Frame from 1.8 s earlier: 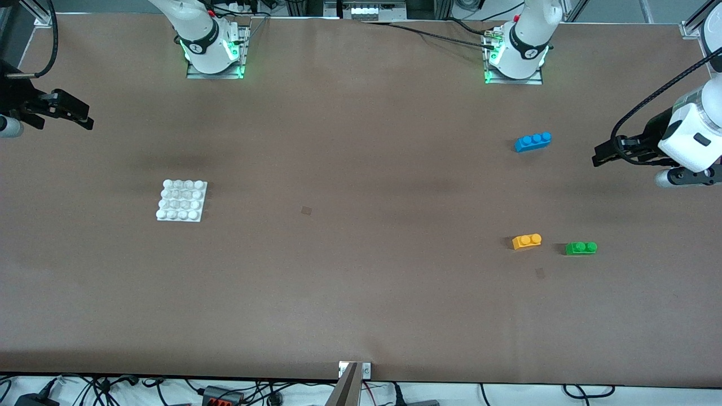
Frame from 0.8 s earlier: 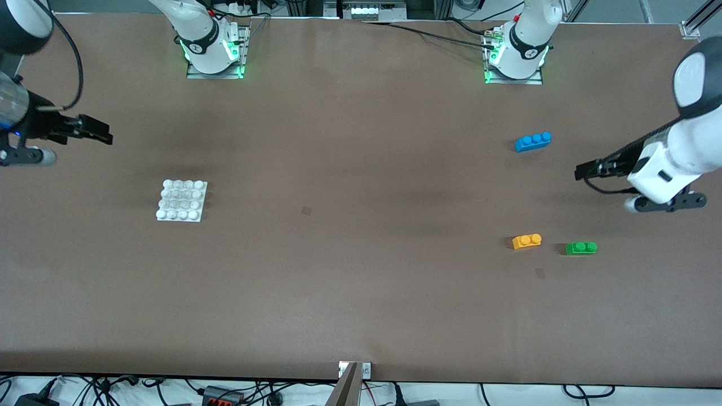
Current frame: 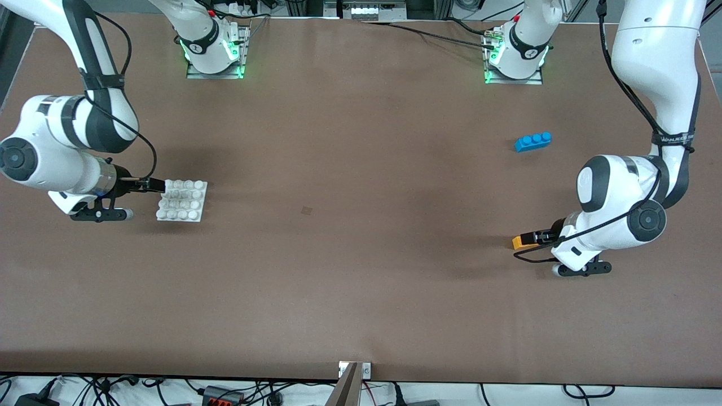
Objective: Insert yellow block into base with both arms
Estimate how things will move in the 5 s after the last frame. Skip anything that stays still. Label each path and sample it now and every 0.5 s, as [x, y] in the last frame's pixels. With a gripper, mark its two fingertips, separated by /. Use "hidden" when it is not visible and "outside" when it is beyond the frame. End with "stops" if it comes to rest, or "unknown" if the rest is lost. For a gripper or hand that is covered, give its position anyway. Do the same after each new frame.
white studded base: [182, 201] [181, 201] [181, 201] [187, 201] [226, 202] [274, 203] [327, 201] [363, 199] [371, 197] stops
yellow block: [527, 241] [527, 241] [527, 241] [527, 241] [526, 241] [521, 239] [499, 229] [482, 223] [476, 221] [472, 220] [451, 211]
robot's left gripper: [524, 241]/[555, 238] [521, 247]/[550, 244] [516, 245]/[545, 243] [512, 244]/[541, 241] [513, 242]/[538, 240] [515, 243]/[535, 241] [495, 231]/[516, 232] [467, 220]/[489, 221] [467, 220]/[489, 221] [467, 220]/[489, 221] [443, 211]/[465, 212]
robot's right gripper: [129, 189]/[161, 189] [145, 195]/[174, 196] [154, 200]/[176, 201] [163, 200]/[183, 201] [203, 203]/[220, 202] [252, 204]/[269, 203] [308, 201]/[324, 201] [345, 195]/[361, 195] [357, 195]/[374, 195] [314, 192]/[340, 192] [178, 164]/[217, 166]

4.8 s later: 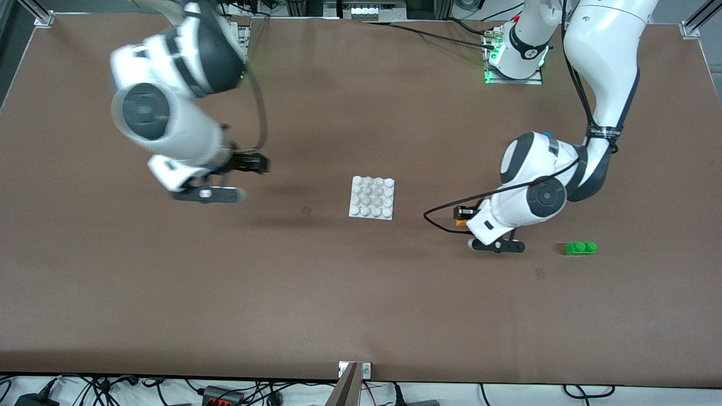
yellow block: [467, 218] [439, 206] hidden [378, 187] stops
robot's left gripper: [459, 217]/[481, 218] [405, 193]/[428, 193] [373, 181]/[395, 182] [362, 184]/[383, 186] [363, 189]/[384, 190] [365, 189]/[385, 191] stops
robot's right gripper: [224, 169]/[261, 171] [98, 148]/[138, 147] [25, 120]/[68, 122] [34, 120]/[79, 122] stops

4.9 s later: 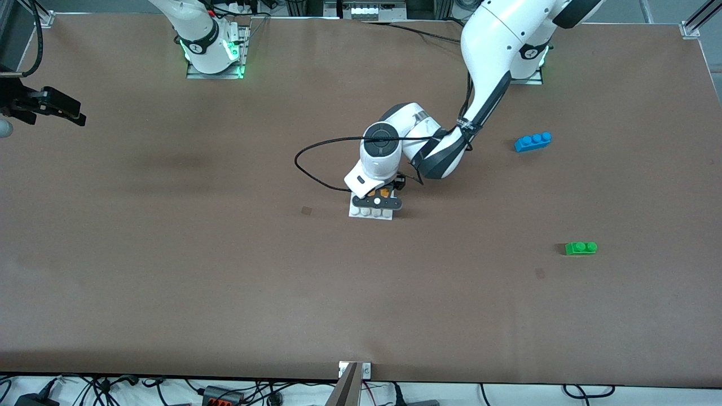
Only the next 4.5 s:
robot's left gripper: [367, 188]/[388, 190] [367, 187]/[388, 188] [364, 185]/[384, 186] [362, 187]/[383, 188] [363, 187]/[383, 188] [373, 190]/[406, 192] [450, 220]/[486, 222] [553, 200]/[593, 198] [592, 157]/[635, 152] [581, 155]/[624, 152]

